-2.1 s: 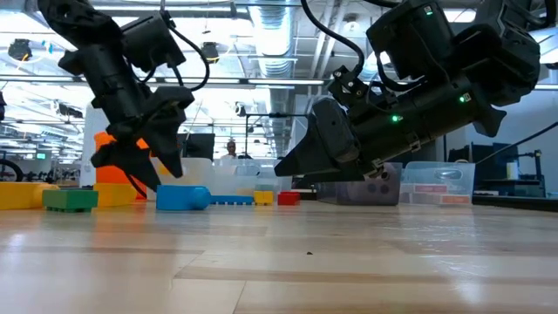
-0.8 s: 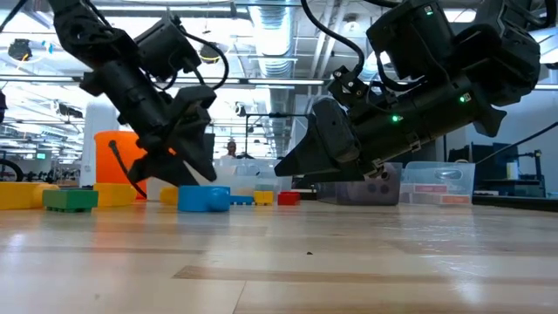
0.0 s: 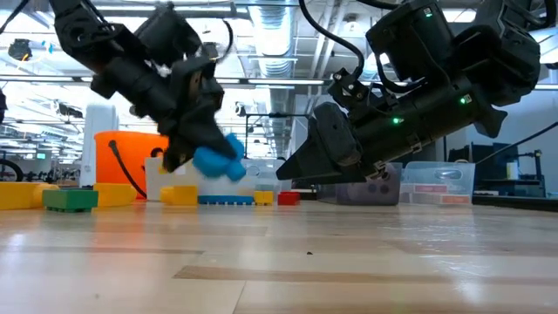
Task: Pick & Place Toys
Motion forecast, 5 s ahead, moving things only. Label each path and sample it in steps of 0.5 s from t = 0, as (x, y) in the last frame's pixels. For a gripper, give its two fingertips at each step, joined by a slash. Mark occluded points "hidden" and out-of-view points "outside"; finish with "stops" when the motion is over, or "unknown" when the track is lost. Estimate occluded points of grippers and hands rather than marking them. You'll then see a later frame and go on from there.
large blue toy block: (220, 159) (222, 101) (207, 122) (210, 148) hidden hidden hidden hidden hidden hidden hidden
green toy block: (70, 200) (70, 200) (70, 200) (70, 200) (70, 200) (70, 200) (70, 200) (70, 200) (68, 200) (61, 200) (159, 144)
robot's left gripper: (233, 159)/(234, 158) (235, 85)/(235, 85) (207, 119)/(209, 119) (203, 122)/(214, 120) (221, 105)/(222, 84) (172, 118)/(166, 113) (101, 169)/(65, 165) (110, 158)/(45, 153) (91, 204)/(20, 213) (79, 206)/(41, 212) (177, 162)/(170, 165)
robot's right gripper: (280, 176)/(307, 183) (281, 177)/(308, 183) (281, 177)/(308, 183) (281, 177)/(308, 183) (281, 177)/(308, 183) (281, 177)/(308, 183) (284, 185)/(309, 184) stops

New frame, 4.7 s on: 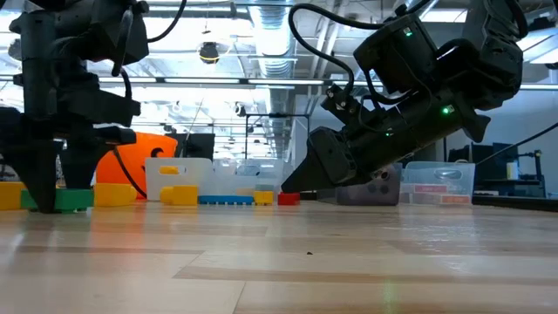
green toy block: (58, 200) (227, 107) (251, 105) (257, 176) (259, 192) stops
robot's left gripper: (78, 205)/(56, 209) (234, 109)/(239, 109) (258, 102)/(267, 97) (257, 109)/(270, 102) (257, 102)/(270, 94) (257, 103)/(270, 94) (257, 102)/(270, 94) (274, 99)/(280, 82) (262, 109)/(256, 78) (243, 116)/(252, 102) (229, 136)/(238, 126)
robot's right gripper: (285, 189)/(311, 188) (285, 189)/(311, 187) (284, 188)/(311, 187) (285, 189)/(311, 188) (286, 191)/(312, 190) (287, 192)/(312, 190) (287, 190)/(313, 192) (318, 116)/(337, 110) (368, 33)/(364, 54) (303, 101)/(318, 95) (281, 150)/(300, 156)

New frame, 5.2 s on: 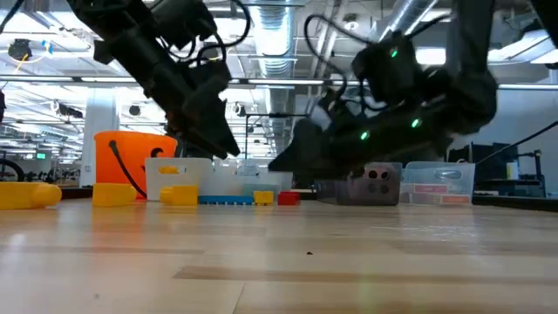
small yellow toy block: (263, 198) (263, 198) (263, 198) (263, 198) hidden (262, 112) hidden hidden hidden hidden hidden
red toy block: (289, 199) hidden hidden hidden (307, 199) stops
flat blue toy plate: (226, 200) (226, 200) (223, 200) (222, 200) (218, 201) (213, 201) stops
robot's left gripper: (226, 156)/(238, 153) (222, 160)/(235, 161) (223, 160)/(236, 161) (224, 158)/(238, 158) (226, 157)/(239, 157) (229, 152)/(243, 151) (212, 90)/(223, 82) (197, 85)/(208, 76) stops
robot's right gripper: (271, 167)/(298, 174) (245, 205)/(279, 206) (240, 201)/(275, 204) (250, 204)/(273, 205) (247, 203)/(258, 203) (248, 147)/(259, 146) (273, 109)/(283, 108) (265, 115)/(276, 118) (258, 121)/(276, 124) (280, 105)/(301, 111) (291, 159)/(314, 164)

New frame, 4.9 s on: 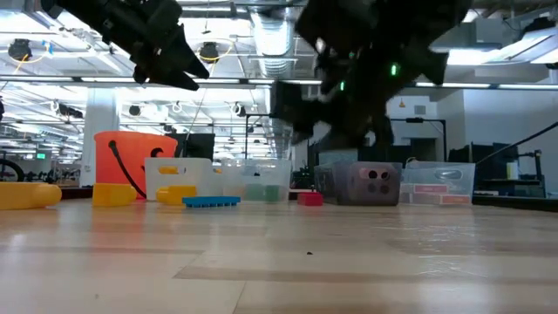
robot's left gripper: (199, 87)/(208, 77) (193, 98)/(201, 86) (193, 98)/(201, 85) (193, 98)/(200, 85) stops
robot's right gripper: (294, 142)/(316, 147) (280, 195)/(322, 200) (282, 200)/(322, 205) (288, 203)/(324, 205) (293, 204)/(325, 206) (300, 206)/(312, 207) (296, 204)/(296, 204) (294, 166)/(294, 166) (304, 183)/(304, 183) (312, 187)/(312, 187) (315, 187)/(315, 187)

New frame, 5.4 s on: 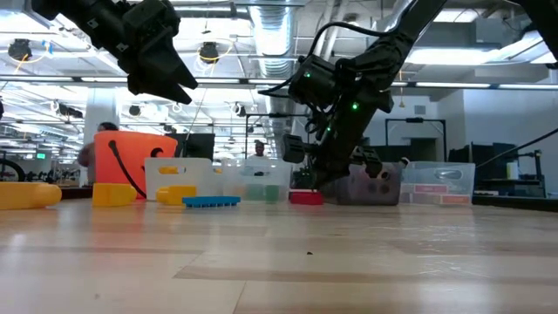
red toy block: (306, 198) (305, 198) (303, 198) (303, 194) (298, 196) (296, 196) (296, 196) (293, 196) stops
robot's right gripper: (316, 187)/(316, 187) (314, 189)/(314, 189) (308, 193)/(308, 193) (315, 204)/(315, 204) (311, 205)/(311, 205) (292, 181)/(304, 184) (282, 169)/(318, 177) (271, 201)/(304, 210) (278, 202)/(288, 204) (264, 163)/(265, 163) (246, 112)/(246, 112)

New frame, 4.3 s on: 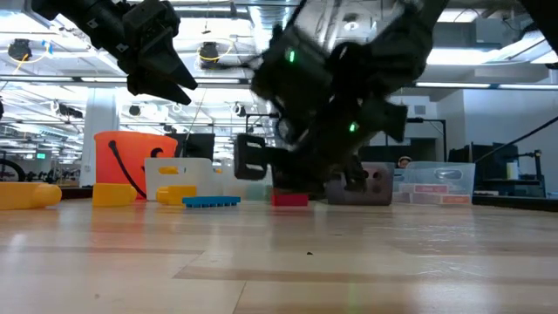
green toy block: (263, 193) (263, 193) (263, 193) (263, 193) (263, 193) (263, 193) (263, 193) (274, 193) (279, 193) (279, 193) hidden
clear plastic bin: (255, 180) (255, 180) (255, 180) (255, 180) (255, 180) (255, 180) (257, 180) (272, 180) (280, 181) stops
robot's left gripper: (190, 102)/(196, 88) (190, 102)/(196, 89) (184, 108)/(189, 96) (234, 132)/(238, 128) (264, 178)/(264, 178) (267, 191)/(267, 191) (269, 186)/(269, 186) (283, 188)/(283, 188) (289, 139)/(289, 139) (227, 51)/(227, 51) (191, 43)/(191, 43)
robot's right gripper: (277, 191)/(279, 191) (244, 117)/(245, 117) (264, 134)/(264, 134) (373, 92)/(373, 92) (370, 93)/(370, 93) (371, 99)/(371, 99) (369, 100)/(369, 100) (369, 102)/(369, 102) (356, 102)/(356, 102) (301, 160)/(311, 162) (244, 204)/(293, 207)

